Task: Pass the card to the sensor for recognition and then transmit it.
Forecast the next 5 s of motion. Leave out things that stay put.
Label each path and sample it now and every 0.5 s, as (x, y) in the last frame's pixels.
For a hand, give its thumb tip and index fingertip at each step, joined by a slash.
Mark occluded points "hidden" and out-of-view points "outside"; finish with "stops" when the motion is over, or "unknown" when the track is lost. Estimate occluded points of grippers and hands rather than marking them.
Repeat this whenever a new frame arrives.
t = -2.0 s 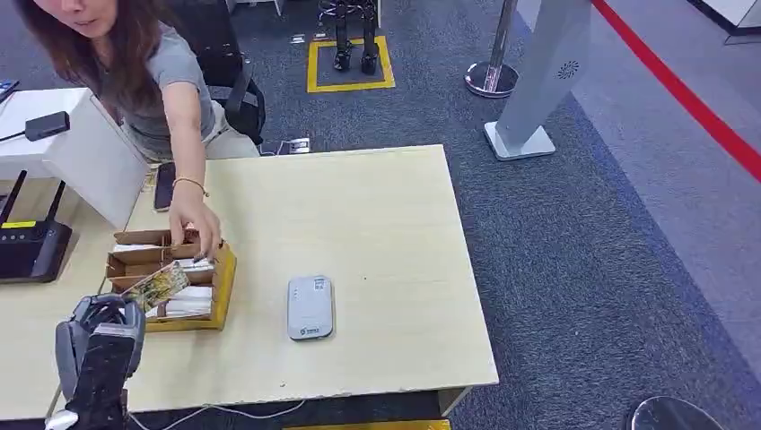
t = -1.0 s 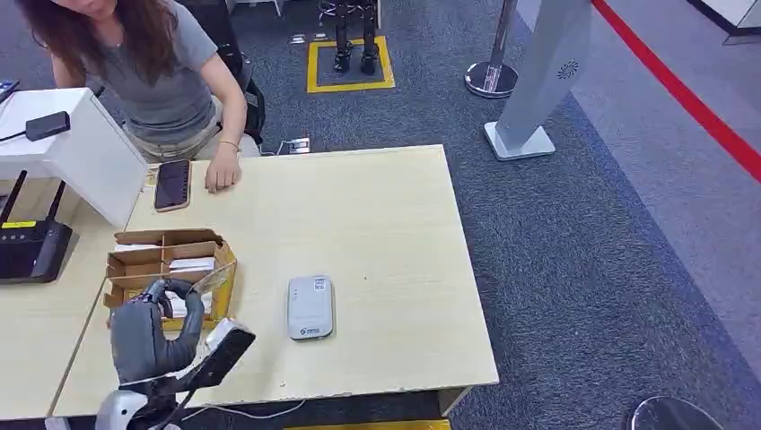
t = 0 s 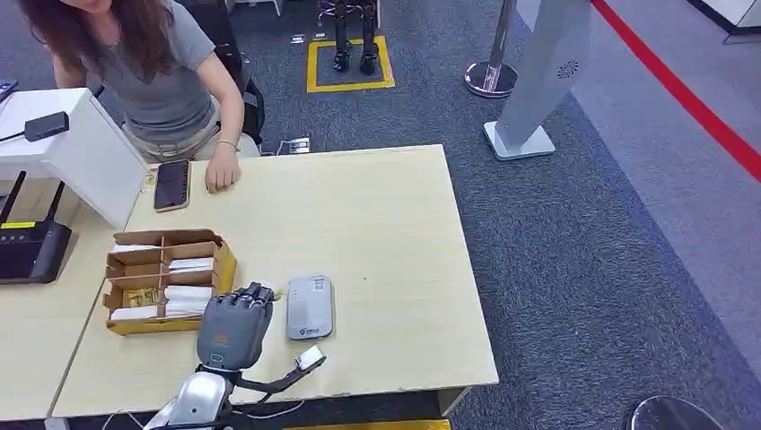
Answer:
yellow-green patterned card: (262, 296) (276, 296) (297, 314) (305, 318) (295, 311) (224, 247) (142, 223) (94, 242) (55, 268) (56, 262) (97, 204)
robot hand: (263, 299)/(268, 292) (272, 299)/(278, 292) (294, 317)/(301, 309) (301, 325)/(309, 318) (293, 318)/(301, 311) (223, 258)/(221, 249) (124, 242)/(114, 235) (74, 263)/(61, 256) (38, 290)/(24, 283) (47, 289)/(18, 279) (58, 289)/(6, 285)
human hand: (207, 184)/(212, 192) (207, 184)/(212, 192) (207, 184)/(212, 192) (207, 184)/(212, 192) (209, 183)/(213, 191) (202, 167)/(215, 194) (156, 154)/(190, 196) (112, 193)/(131, 223) (71, 245)/(65, 257) (75, 238)/(70, 250) (111, 183)/(107, 194)

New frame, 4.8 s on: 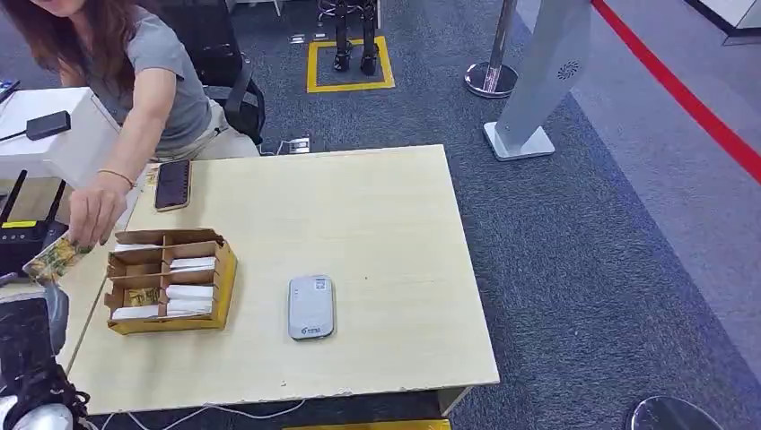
yellow-green patterned card: (57, 258) (156, 174) (214, 172) (215, 175) stops
robot hand: (52, 289)/(14, 277) (67, 301)/(2, 296) (85, 326)/(25, 289) (107, 335)/(76, 263) (128, 336)/(111, 266) (177, 343)/(169, 275) (189, 348)/(182, 283) (181, 348)/(169, 283) (175, 343)/(166, 277) (175, 331)/(169, 272) (169, 314)/(172, 295)
human hand: (77, 234)/(73, 246) (157, 156)/(158, 166) (203, 157)/(210, 166) (201, 161)/(207, 173) (193, 166)/(199, 179) (192, 174)/(202, 187) stops

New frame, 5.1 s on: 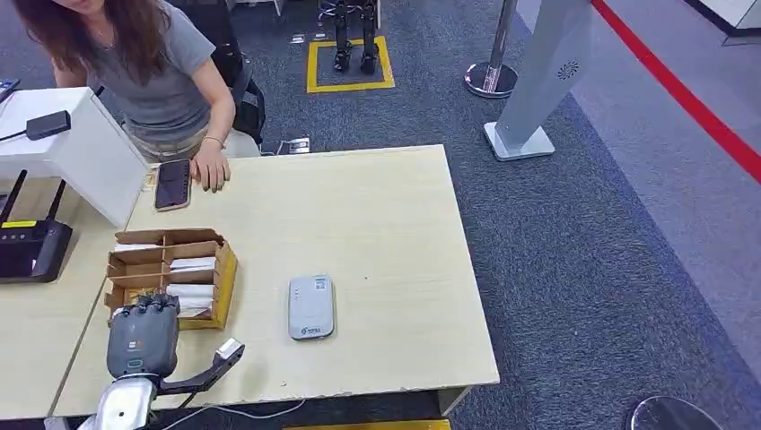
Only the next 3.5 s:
beige patterned card: hidden hidden (169, 210) (159, 194) (154, 180) (163, 175) (179, 188) (194, 182)
robot hand: (168, 310)/(172, 299) (163, 273)/(165, 261) (159, 236)/(158, 223) (146, 207)/(141, 195) (142, 194)/(136, 179) (152, 185)/(149, 171) (162, 196)/(161, 177) (158, 202)/(152, 154)
human hand: (193, 176)/(204, 189) (192, 173)/(207, 189) (192, 170)/(209, 189) (169, 137)/(180, 173) (149, 117)/(156, 173) (157, 136)/(166, 176) (180, 179)/(187, 189) (200, 175)/(199, 192)

